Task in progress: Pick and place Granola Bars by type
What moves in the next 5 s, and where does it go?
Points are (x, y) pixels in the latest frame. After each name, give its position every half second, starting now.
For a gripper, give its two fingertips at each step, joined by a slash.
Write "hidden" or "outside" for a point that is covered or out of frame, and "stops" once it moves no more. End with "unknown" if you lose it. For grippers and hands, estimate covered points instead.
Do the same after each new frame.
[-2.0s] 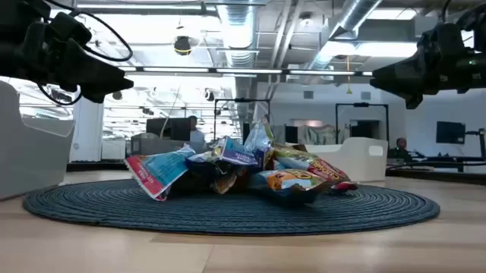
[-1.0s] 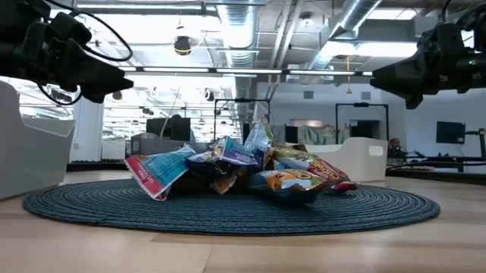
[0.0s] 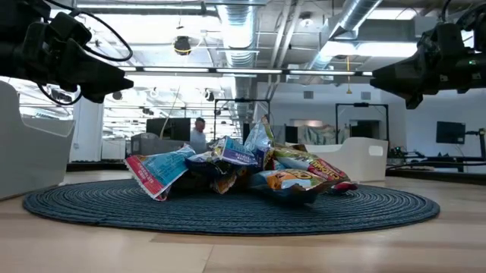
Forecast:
robot's left gripper: (133, 84)/(124, 75) (133, 84)/(124, 75) (134, 82)/(133, 59) (134, 92)/(137, 71) outside outside outside outside outside outside outside
robot's right gripper: (371, 76)/(369, 83) (371, 76)/(369, 83) (371, 76)/(369, 83) (375, 43)/(371, 56) outside outside (291, 51)/(297, 64) (260, 89)/(271, 100) (257, 96)/(276, 110) (254, 110)/(274, 124) (252, 126)/(268, 135)

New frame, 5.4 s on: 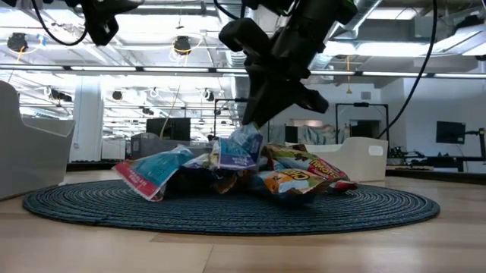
light blue and silver snack packet: (248, 142) (264, 121) (296, 114) hidden hidden hidden hidden hidden hidden hidden hidden
tan and white granola bar: (223, 180) hidden hidden hidden hidden hidden hidden hidden (168, 173) (167, 167) (169, 160)
teal and red granola bar: (155, 171) (146, 173) (141, 174) (141, 174) (141, 174) (141, 174) (136, 174) (129, 175) (123, 176) stops
teal and purple oatmeal raisin bar: (233, 155) (228, 158) (225, 161) (225, 161) (225, 161) (225, 161) (224, 162) (223, 163) (222, 164) (218, 166) (208, 168)
purple and yellow snack packet: (203, 164) (197, 169) (193, 173) (193, 173) (193, 173) (193, 173) (192, 175) (191, 177) (190, 178) (185, 179) (177, 179)
robot's left gripper: (140, 4)/outside (140, 8)/outside (142, 16)/outside (144, 22)/outside (143, 34)/(140, 12) (163, 82)/(156, 69) (179, 124)/(163, 123) (178, 161)/(159, 163) (178, 165)/(162, 168) (176, 167)/(162, 170) (166, 167)/(165, 167)
robot's right gripper: (247, 123)/(249, 124) (232, 100)/(232, 100) (306, 98)/(306, 98) (324, 115)/(327, 115) (300, 92)/(311, 95) (294, 62)/(298, 70) (299, 55)/(302, 63) (303, 53)/(305, 61) stops

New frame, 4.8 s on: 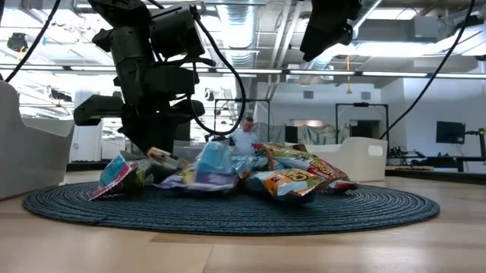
tan and white granola bar: (169, 162) (194, 139) hidden hidden hidden hidden hidden hidden hidden hidden hidden
teal and purple oatmeal raisin bar: (213, 168) (207, 168) (206, 169) stops
robot's left gripper: (169, 168)/(166, 169) (185, 143)/(185, 143) (207, 90)/(207, 90) (209, 98)/(208, 99) (223, 136)/(211, 146) (232, 135)/(220, 141) (232, 151)/(218, 158) (218, 164)/(208, 167) (219, 159)/(217, 160) (233, 161)/(216, 165) (223, 174)/(217, 176)
robot's right gripper: (303, 52)/(305, 60) (303, 53)/(305, 60) (304, 53)/(306, 60) (302, 54)/(304, 61) (302, 68)/(305, 74) (298, 67)/(302, 74) stops

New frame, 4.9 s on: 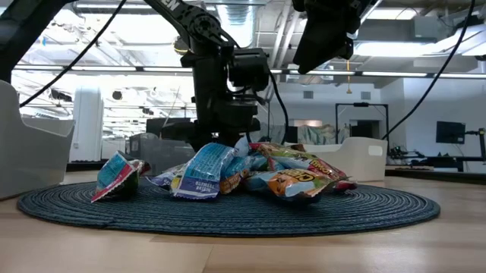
tan and white granola bar: hidden hidden (238, 137) (241, 91) hidden hidden hidden hidden hidden hidden hidden
robot's left gripper: (224, 174)/(215, 176) (223, 174)/(217, 176) (251, 130)/(248, 131) (237, 96)/(235, 96) (195, 110)/(196, 110) (189, 131)/(190, 132) (180, 139)/(182, 141) (194, 76)/(194, 73) outside (173, 3)/outside (173, 89)/(162, 80)
robot's right gripper: (296, 64)/(300, 72) (296, 64)/(300, 72) (296, 64)/(300, 72) (296, 65)/(300, 72) (296, 65)/(300, 72) (296, 64)/(299, 72) (296, 65)/(299, 72) (296, 61)/(299, 70) (283, 42)/(288, 55) (329, 76)/(323, 82) (349, 48)/(339, 59)

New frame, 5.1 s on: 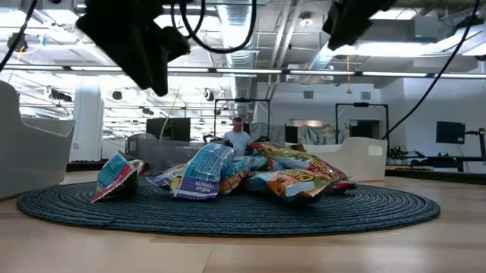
teal and red granola bar: (119, 176) (119, 176) (119, 173) (119, 170) (121, 165) (143, 106) (80, 47) hidden hidden hidden hidden
robot's left gripper: (166, 93)/(151, 87) (161, 114)/(134, 111) (148, 163)/(115, 162) (141, 178)/(113, 179) (124, 177)/(123, 177) (154, 120)/(154, 120) (75, 61)/(75, 61) outside outside (80, 24)/(72, 17) outside
robot's right gripper: (337, 37)/(329, 50) (315, 24)/(311, 39) (314, 22)/(311, 38) (318, 26)/(314, 41) (318, 26)/(314, 41) (318, 26)/(313, 41) (318, 30)/(312, 43) (315, 32)/(310, 45) (314, 32)/(310, 45) (306, 72)/(306, 84) (303, 126)/(309, 136)

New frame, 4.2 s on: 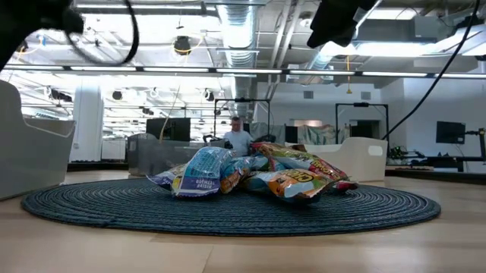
red and yellow Munchies bag: (307, 165) (307, 165) (307, 165) (305, 164) (302, 164) (301, 163) (276, 137) (210, 116) (156, 143) (137, 173) (137, 173)
robot's right gripper: (313, 33)/(310, 46) (302, 95)/(304, 106) (299, 133)/(307, 144) (292, 143)/(304, 153) (294, 156)/(306, 167) (296, 158)/(303, 164) (286, 146)/(286, 146) (193, 29)/(194, 35) (205, 37)/(213, 76) (257, 111)/(270, 123) (249, 130)/(264, 141)

